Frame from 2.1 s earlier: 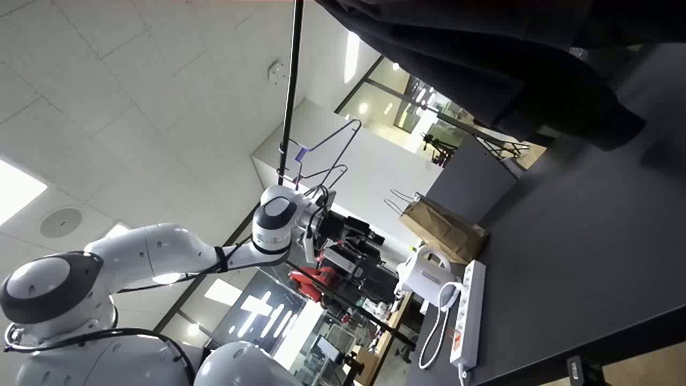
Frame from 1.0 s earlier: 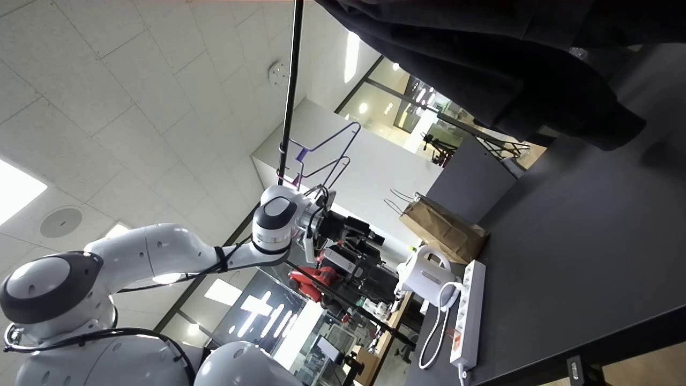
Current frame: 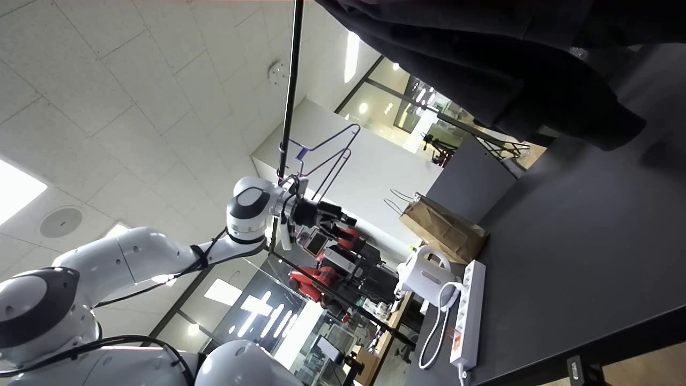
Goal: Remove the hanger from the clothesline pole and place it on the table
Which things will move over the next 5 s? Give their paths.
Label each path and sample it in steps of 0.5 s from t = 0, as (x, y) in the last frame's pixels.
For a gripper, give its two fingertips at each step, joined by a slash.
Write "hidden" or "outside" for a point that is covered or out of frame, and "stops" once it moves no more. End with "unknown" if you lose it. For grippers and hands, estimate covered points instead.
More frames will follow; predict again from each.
gripper: (356, 223)/(352, 238) (349, 219)/(346, 235) (342, 216)/(339, 232) (338, 212)/(334, 229) (330, 207)/(325, 224) (315, 209)/(308, 227) (305, 201)/(299, 220) (296, 180)/(292, 200) (298, 158)/(296, 176) (302, 150)/(300, 167) (305, 151)/(304, 163)

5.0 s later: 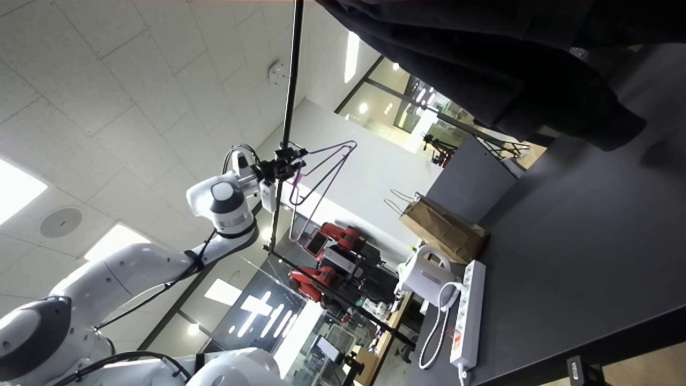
purple hanger: (316, 166) (316, 165) (316, 162) (316, 155) (315, 149) (320, 142) (339, 150) (361, 177) (374, 205) (375, 217) (375, 217)
gripper: (305, 151)/(304, 163) (303, 152)/(303, 155) (302, 152)/(302, 153) (299, 150)/(299, 152) (298, 140)/(298, 142) (306, 130)/(306, 131) (329, 134)/(329, 136) (351, 159)/(350, 161) (371, 191)/(370, 192) (381, 197)/(379, 198) (380, 199)/(378, 200)

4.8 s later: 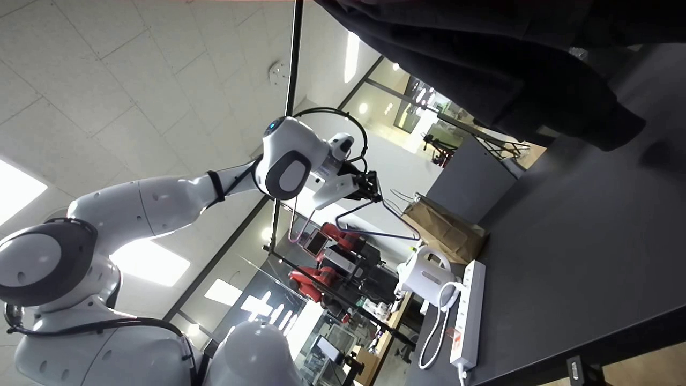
purple hanger: (375, 217) (375, 217) (385, 222) (421, 210) (441, 216) (442, 214) (456, 211) (473, 209) (479, 211) (483, 211) (489, 204)
gripper: (380, 199)/(378, 200) (380, 199)/(378, 200) (392, 202)/(390, 203) (433, 190)/(431, 190) (452, 194)/(449, 194) (452, 194)/(449, 194) (466, 191)/(463, 191) (488, 188)/(485, 187) (494, 191)/(491, 191) (493, 189)/(490, 189) (493, 180)/(490, 180)

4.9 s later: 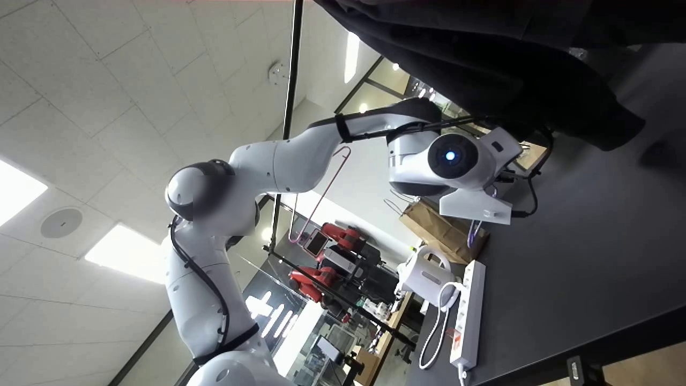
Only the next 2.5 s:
purple hanger: (486, 205) (510, 197) (527, 194) (545, 194) (550, 193) (551, 194)
gripper: (491, 180)/(488, 179) (509, 179)/(506, 179) (530, 169)/(527, 169) (534, 167)/(529, 167) (540, 161)/(515, 166) (528, 165)/(493, 174)

